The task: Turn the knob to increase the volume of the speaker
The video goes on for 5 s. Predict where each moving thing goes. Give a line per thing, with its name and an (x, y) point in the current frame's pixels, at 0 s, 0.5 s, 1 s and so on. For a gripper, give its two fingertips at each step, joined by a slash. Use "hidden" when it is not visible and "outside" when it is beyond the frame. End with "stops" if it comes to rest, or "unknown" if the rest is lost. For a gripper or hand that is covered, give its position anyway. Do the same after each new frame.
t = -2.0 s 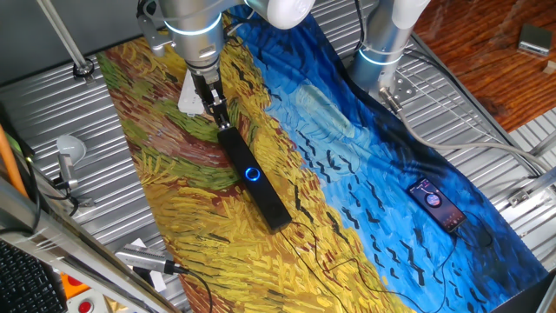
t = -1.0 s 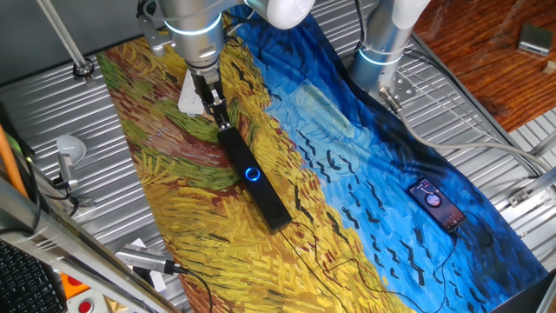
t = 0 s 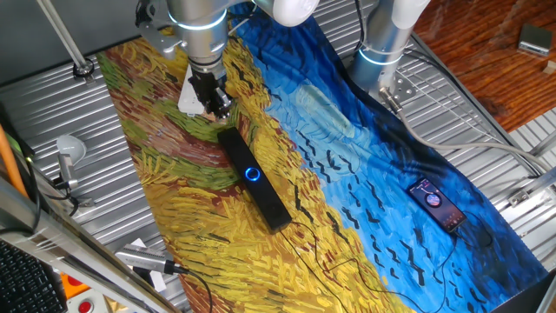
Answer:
gripper: (220, 120)/(209, 111) (215, 116)/(214, 116) (214, 116)/(214, 116) (215, 115)/(215, 115) (219, 121)/(219, 121) (237, 132)/(237, 132) (237, 133)/(237, 133) (248, 144)/(248, 144) (255, 157)/(255, 157) (253, 154)/(253, 154) (258, 153)/(248, 153)

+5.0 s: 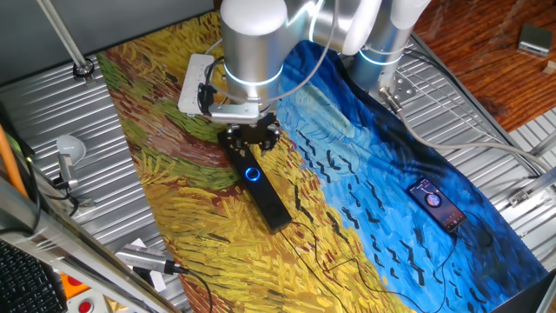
gripper: (258, 154)/(248, 154) (263, 161)/(240, 164) (259, 167)/(243, 171) (258, 171)/(244, 175) (261, 171)/(247, 175) (262, 171)/(249, 175) (260, 172)/(251, 174) stops

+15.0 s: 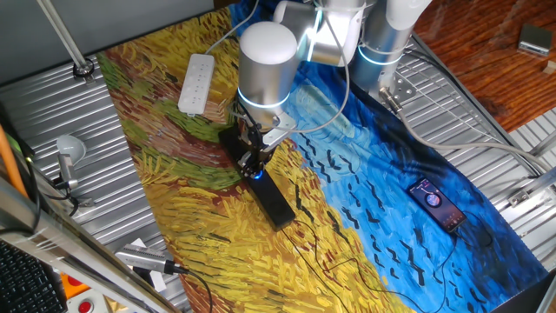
gripper: (260, 169)/(252, 176) (259, 170)/(252, 175) (258, 172)/(250, 175) (257, 174)/(248, 173) (255, 176)/(248, 172) stops

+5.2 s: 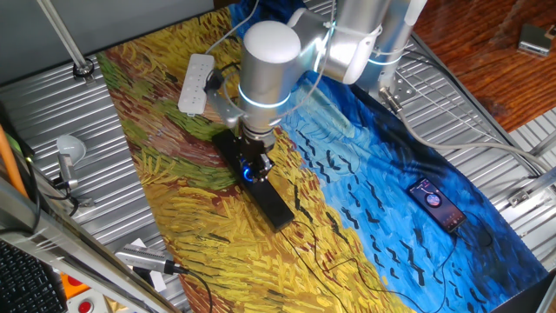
gripper: (255, 180)/(246, 169) (257, 176)/(245, 168) (261, 173)/(240, 170) (260, 169)/(242, 174) (261, 165)/(243, 177) (263, 165)/(249, 175) (260, 168)/(249, 176) stops

